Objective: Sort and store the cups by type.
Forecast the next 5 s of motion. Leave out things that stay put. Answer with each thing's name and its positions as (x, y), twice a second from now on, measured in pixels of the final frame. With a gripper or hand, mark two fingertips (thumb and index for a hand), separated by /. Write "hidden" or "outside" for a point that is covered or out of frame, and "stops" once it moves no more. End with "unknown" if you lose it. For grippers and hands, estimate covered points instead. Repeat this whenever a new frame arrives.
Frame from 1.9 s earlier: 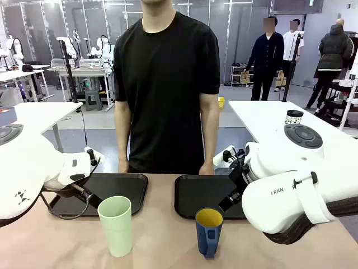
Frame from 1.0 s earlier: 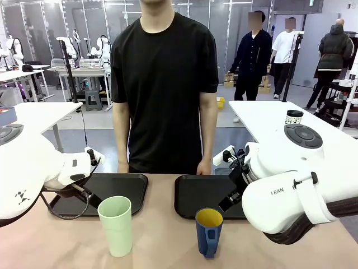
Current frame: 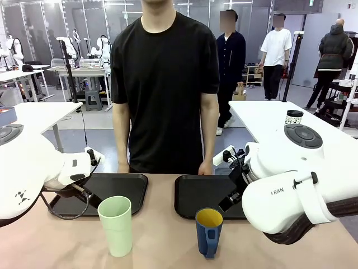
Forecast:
robot's left gripper: (101, 207)/(83, 195) (101, 207)/(83, 195) (100, 207)/(82, 195) (99, 199)/(80, 189) (106, 175)/(86, 164) (112, 162)/(91, 148) (107, 163)/(86, 148) (83, 168)/(61, 158) (64, 180)/(41, 173) (60, 183)/(37, 178) (60, 182)/(38, 177)
robot's right gripper: (243, 193)/(224, 207) (243, 193)/(224, 207) (244, 193)/(225, 207) (253, 176)/(232, 190) (256, 146)/(232, 162) (254, 135)/(229, 153) (257, 137)/(232, 155) (284, 147)/(258, 160) (303, 164)/(276, 172) (305, 169)/(279, 175) (306, 169)/(279, 175)

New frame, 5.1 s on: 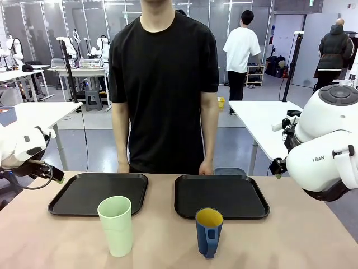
hand on the left: (128, 179)/(124, 186) (127, 179)/(124, 186) (133, 156)/(127, 162) (136, 126)/(117, 137) (140, 152)/(124, 175) (140, 154)/(125, 177) (142, 155)/(125, 178) (143, 156)/(126, 178) (143, 155)/(126, 177) (142, 154)/(125, 176) (140, 153)/(124, 175)
hand on the right: (199, 176)/(204, 183) (199, 175)/(204, 183) (199, 175)/(203, 182) (197, 172)/(201, 177) (193, 166)/(194, 170) (197, 170)/(199, 175) (204, 175)/(208, 181) (206, 177)/(210, 183) (205, 176)/(209, 182) (204, 175)/(208, 181) (202, 175)/(206, 180)
robot's left gripper: (60, 182)/(38, 177) (60, 182)/(38, 177) (60, 182)/(38, 177) (60, 182)/(38, 177) (60, 182)/(38, 177) (60, 182)/(38, 177) (61, 182)/(38, 177) (45, 184)/(34, 166) (28, 199)/(36, 174) (23, 201)/(38, 176) (22, 200)/(37, 176)

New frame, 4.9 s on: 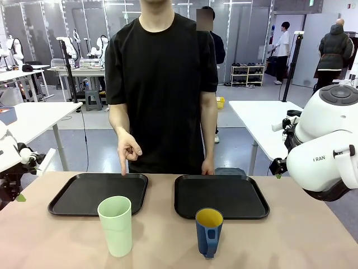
robot's left gripper: (22, 200)/(37, 176) (34, 211)/(47, 187) (41, 237)/(59, 212) (57, 245)/(74, 219) (67, 241)/(82, 216) (72, 237)/(87, 214) (75, 234)/(89, 212) (76, 236)/(91, 214) (85, 241)/(101, 220) (97, 241)/(112, 220) (102, 243)/(117, 222)

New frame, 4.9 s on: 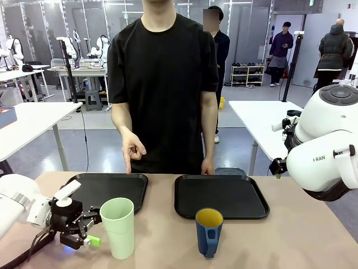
light green cup: (118, 228) (118, 228) (119, 229) (119, 230) (119, 230) (121, 230) (122, 230) (115, 221) (95, 205) (86, 200) (86, 201)
hand on the left: (145, 154)/(129, 174) (145, 153)/(130, 174) (146, 153)/(130, 174) (146, 154)/(130, 174) (145, 154)/(129, 174) (145, 154)/(129, 174) (144, 151)/(133, 166) (138, 159)/(135, 167) (128, 179)/(125, 186) (128, 179)/(125, 186) (132, 158)/(128, 164)
robot's left gripper: (101, 243)/(117, 222) (103, 242)/(118, 221) (107, 244)/(122, 223) (110, 246)/(125, 225) (117, 248)/(132, 227) (120, 251)/(135, 229) (128, 242)/(137, 229) (119, 238)/(132, 220) (92, 217)/(105, 198) (89, 216)/(101, 197) (89, 216)/(101, 197)

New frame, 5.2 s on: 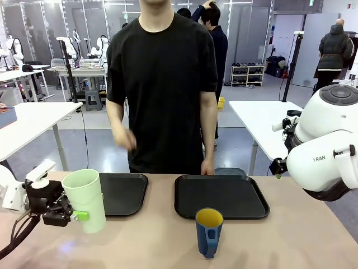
light green cup: (86, 201) (86, 201) (86, 201) (86, 201) (86, 200) (87, 200) (106, 188) (145, 175) (167, 170) (170, 170) (178, 171)
hand on the left: (135, 145)/(130, 150) (159, 94)/(154, 91) (134, 159)/(131, 166) (123, 163)/(122, 167) (122, 166)/(122, 171) (124, 169)/(123, 175) stops
hand on the right: (202, 175)/(206, 182) (201, 172)/(205, 176) (197, 107)/(204, 113) (189, 137)/(202, 155) (187, 144)/(200, 166) (186, 146)/(199, 168) stops
robot's left gripper: (89, 216)/(101, 197) (89, 216)/(101, 197) (89, 216)/(101, 197) (89, 216)/(101, 197) (89, 216)/(101, 197) (89, 216)/(102, 197) (110, 203)/(120, 185) (152, 185)/(159, 169) (175, 182)/(180, 167) (173, 181)/(178, 167) (182, 182)/(186, 168)

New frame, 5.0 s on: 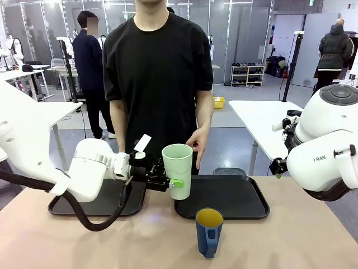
light green cup: (178, 171) (194, 172) (203, 174) (205, 177) (205, 179) (205, 181) stops
hand on the right: (186, 145)/(198, 169) (187, 146)/(200, 169) (190, 147)/(201, 169) (190, 148)/(201, 170) (190, 148)/(201, 171) (190, 149)/(201, 171) (192, 153)/(202, 172) (197, 160)/(204, 174) (201, 167)/(206, 176) (203, 170)/(207, 177) (204, 170)/(207, 177)
robot's left gripper: (182, 182)/(186, 168) (202, 182)/(204, 169) (208, 183)/(208, 170) (209, 185)/(209, 173) (209, 187)/(209, 175) (209, 189)/(209, 178) (208, 191)/(208, 179) (207, 193)/(207, 180) (206, 193)/(206, 180) (203, 194)/(202, 180) (196, 194)/(196, 180)

